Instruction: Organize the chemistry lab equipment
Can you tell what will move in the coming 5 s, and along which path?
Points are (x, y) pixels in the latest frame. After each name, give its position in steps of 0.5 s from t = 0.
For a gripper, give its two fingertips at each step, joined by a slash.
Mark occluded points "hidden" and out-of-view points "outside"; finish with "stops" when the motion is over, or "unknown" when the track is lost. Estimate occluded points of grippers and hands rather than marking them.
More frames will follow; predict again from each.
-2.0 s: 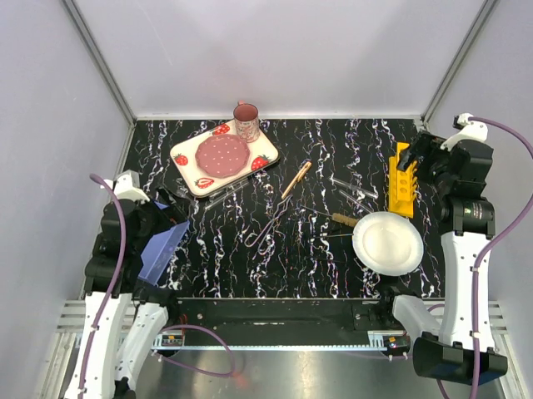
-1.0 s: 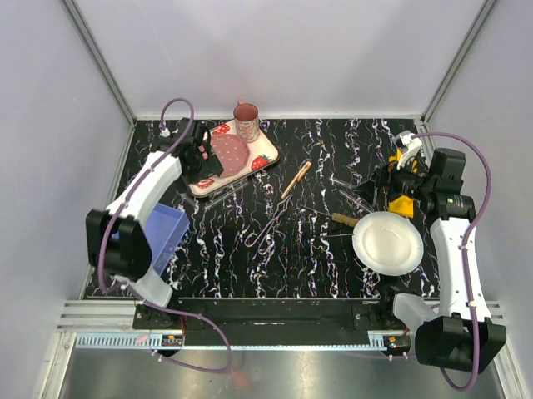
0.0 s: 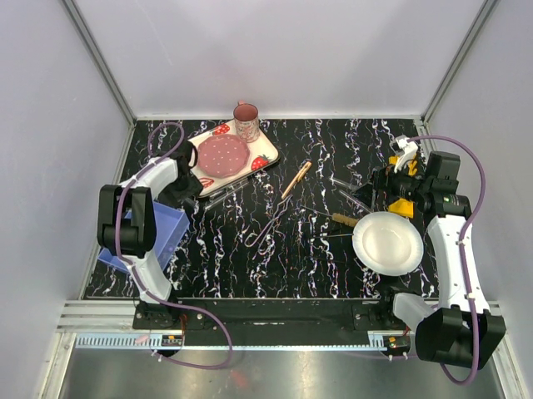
short glass test tube: (182, 196) (182, 196) (183, 196) (185, 194) (230, 180) (281, 185) (296, 192) (298, 192) (324, 178) (361, 159) (409, 146)
robot's left gripper: (181, 206)/(195, 197) (185, 207)/(192, 202) (186, 206)/(190, 204) (186, 202)/(190, 200) (232, 189)/(236, 189) (283, 195)/(287, 196) (296, 199)/(300, 201) (299, 201)/(303, 202) (285, 195)/(307, 203) (211, 180)/(239, 187) (203, 205)/(230, 215)
robot's right gripper: (352, 193)/(372, 183) (352, 193)/(372, 183) (352, 193)/(372, 183) (352, 192)/(371, 183) (340, 187)/(351, 178) (307, 194)/(314, 188) (298, 184)/(307, 185) (297, 187)/(300, 188) (301, 189)/(303, 188) (365, 146)/(370, 145) (414, 148)/(420, 147)

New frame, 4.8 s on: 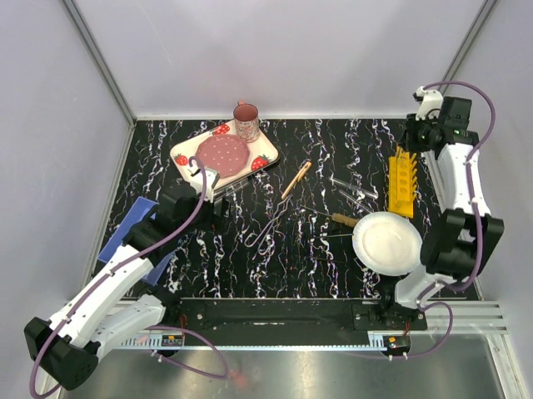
short glass test tube: (402, 147) (425, 142) (421, 145) (419, 144) (419, 142) (418, 145) (416, 152) (413, 156) stops
robot's left gripper: (204, 205)/(231, 215) (202, 204)/(229, 214) (201, 203)/(229, 214) (201, 204)/(229, 214) (201, 204)/(229, 214) (201, 203)/(228, 213) (200, 203)/(228, 213) (199, 203)/(227, 212) (210, 211)/(236, 216) (208, 208)/(233, 214) (206, 198)/(226, 205)
robot's right gripper: (402, 144)/(407, 143) (428, 136)/(434, 136) (422, 138)/(427, 139) (420, 137)/(425, 138) (422, 130)/(428, 131) (418, 138)/(424, 139) (416, 146)/(422, 147) (411, 151)/(426, 153) (393, 149)/(420, 143) (362, 185)/(371, 179) (361, 187)/(370, 180)

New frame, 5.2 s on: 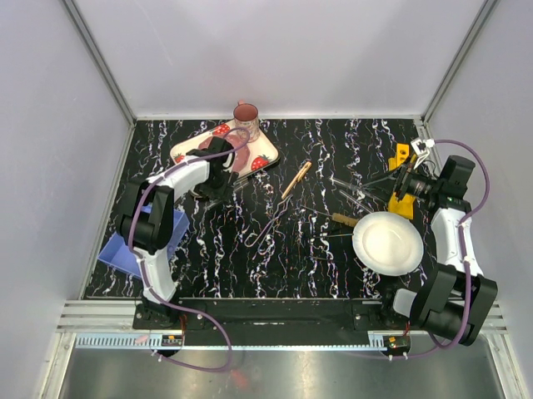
long glass test tube: (227, 195) (227, 195) (229, 198) (237, 205) (242, 208) (249, 209) (261, 210) hidden hidden (281, 215) (280, 215)
robot's left gripper: (206, 197)/(224, 202) (210, 202)/(221, 206) (216, 207)/(226, 210) (230, 207)/(238, 211) (241, 205)/(246, 207) (249, 207)/(253, 208) (261, 209)/(265, 210) (273, 216)/(276, 216) (278, 224)/(280, 223) stops
robot's right gripper: (362, 187)/(370, 179) (362, 187)/(370, 180) (362, 186)/(370, 179) (362, 186)/(370, 179) (362, 186)/(370, 179) (361, 189)/(369, 179) (343, 192)/(349, 164) (310, 248)/(288, 222) (289, 247)/(263, 232) (281, 242)/(264, 234) (274, 237)/(269, 234)

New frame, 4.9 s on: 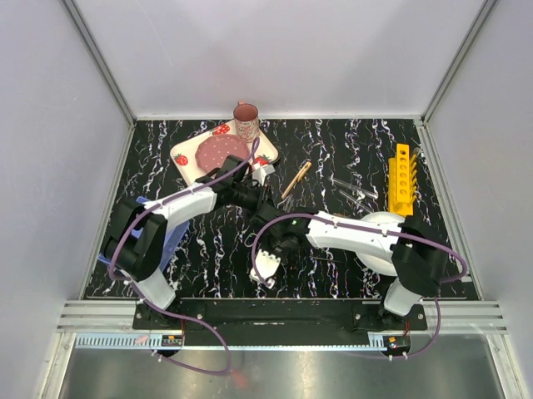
long glass test tube: (281, 215) (279, 214) hidden (311, 184) (367, 161) (411, 147) (422, 143) stops
robot's left gripper: (282, 225)/(284, 224) (271, 214)/(283, 209) (229, 190)/(248, 186) (188, 190)/(212, 191) (191, 198)/(218, 205) (188, 201)/(215, 211) stops
robot's right gripper: (274, 237)/(269, 235) (267, 232)/(263, 229) (261, 229)/(257, 224) (276, 190)/(276, 184) (347, 138)/(352, 135) (417, 121)/(422, 121) (424, 117)/(429, 117) (429, 119)/(433, 119) (428, 126)/(433, 127) (427, 127)/(431, 128) (429, 123)/(434, 124)

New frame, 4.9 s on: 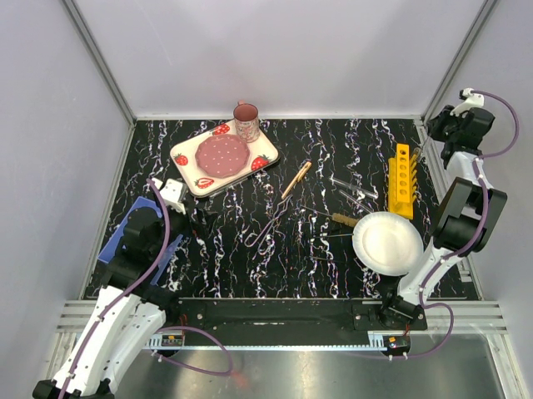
long glass test tube: (423, 146) (422, 149) (419, 153) (418, 156) (415, 160) stops
robot's left gripper: (190, 202)/(217, 212) (190, 202)/(217, 212) (190, 202)/(217, 212) (190, 202)/(217, 212) (190, 202)/(217, 212) (190, 202)/(217, 212) (190, 202)/(217, 212) (190, 203)/(217, 213) (199, 208)/(224, 212) (208, 201)/(234, 204) (205, 199)/(230, 206)
robot's right gripper: (430, 123)/(434, 124) (427, 127)/(432, 128) (423, 135)/(428, 136) (422, 138)/(427, 139) (421, 142)/(426, 143) (420, 146)/(426, 147) (416, 153)/(425, 154) (406, 149)/(433, 148) (404, 157)/(434, 148) (365, 180)/(382, 169) (354, 172)/(371, 161)

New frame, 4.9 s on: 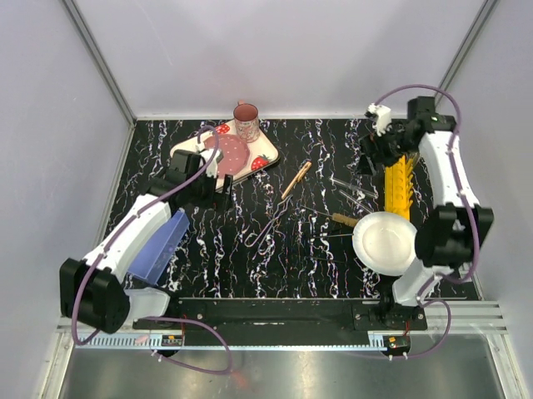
long glass test tube: (354, 187) (354, 187) (354, 187) (354, 187) (354, 186) (350, 177) (353, 146) (386, 141) (414, 152) (420, 154) (421, 154)
robot's left gripper: (206, 198)/(231, 205) (196, 205)/(222, 212) stops
robot's right gripper: (356, 173)/(372, 162) (344, 163)/(354, 152) (334, 180)/(342, 169) (339, 190)/(345, 181) (343, 186)/(346, 180) (341, 177)/(343, 174) (339, 133)/(341, 129) (381, 141)/(385, 138) (417, 136)/(422, 136) (428, 132)/(433, 132) (432, 137)/(436, 137)

